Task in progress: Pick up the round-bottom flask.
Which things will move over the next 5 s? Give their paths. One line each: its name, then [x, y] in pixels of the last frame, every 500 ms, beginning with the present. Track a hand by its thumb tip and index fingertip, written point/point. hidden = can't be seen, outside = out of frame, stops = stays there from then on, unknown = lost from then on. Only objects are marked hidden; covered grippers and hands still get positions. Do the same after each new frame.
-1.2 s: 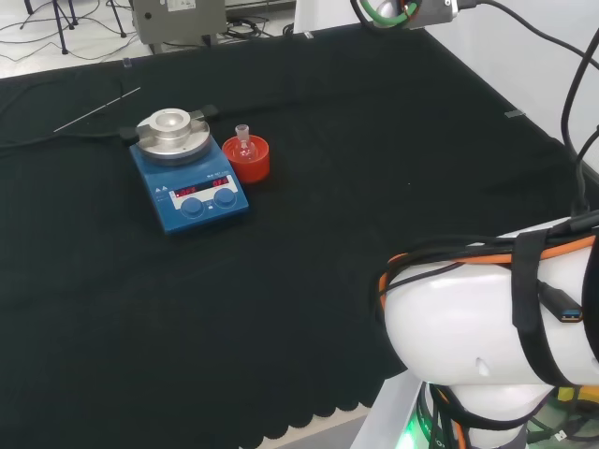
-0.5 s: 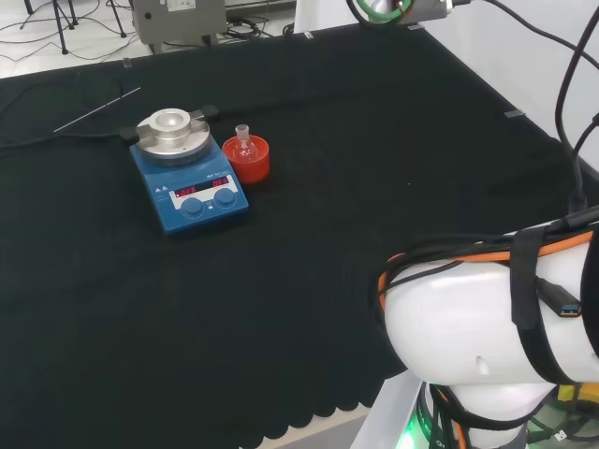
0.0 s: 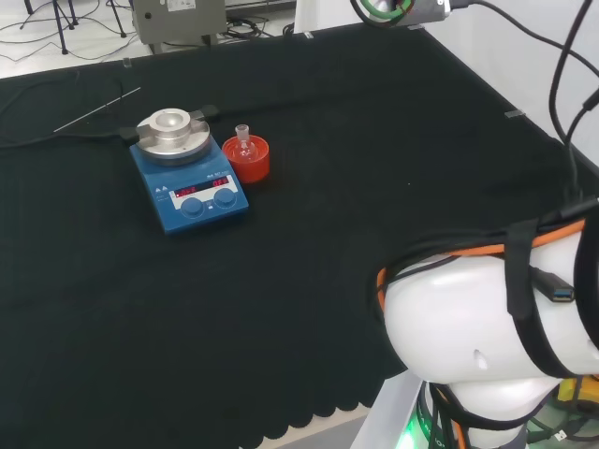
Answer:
white five-fingered robot hand: outside outside outside [284, 7]/[297, 0] [278, 18]/[291, 0] [270, 41]/[283, 18] [262, 66]/[274, 41] [260, 91]/[270, 65] [258, 117]/[267, 90] [255, 130]/[261, 103] [249, 137]/[254, 110]

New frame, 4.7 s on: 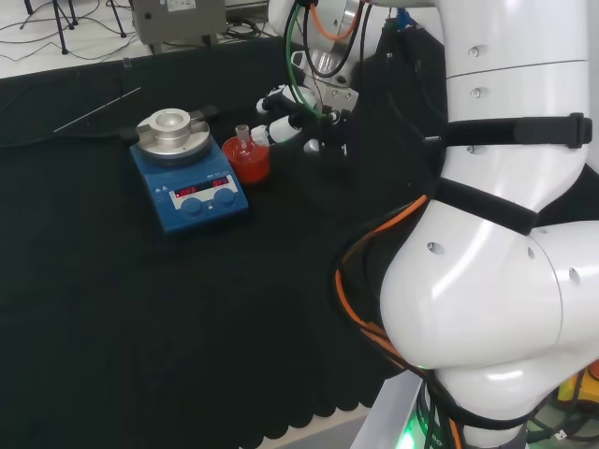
small glass round-bottom flask: [245, 146] [245, 146] [245, 146] [245, 146] [245, 146] [245, 146] [245, 146] [245, 146] [245, 147] [245, 138] [246, 121]
white five-fingered robot hand: [254, 135]/[259, 108] [245, 138]/[250, 112] [241, 140]/[246, 115] [240, 140]/[245, 116] [238, 140]/[243, 118] [235, 140]/[241, 121] [233, 141]/[239, 123] [233, 139]/[240, 126] [235, 146]/[239, 133] [235, 135]/[239, 121] [235, 119]/[239, 105]

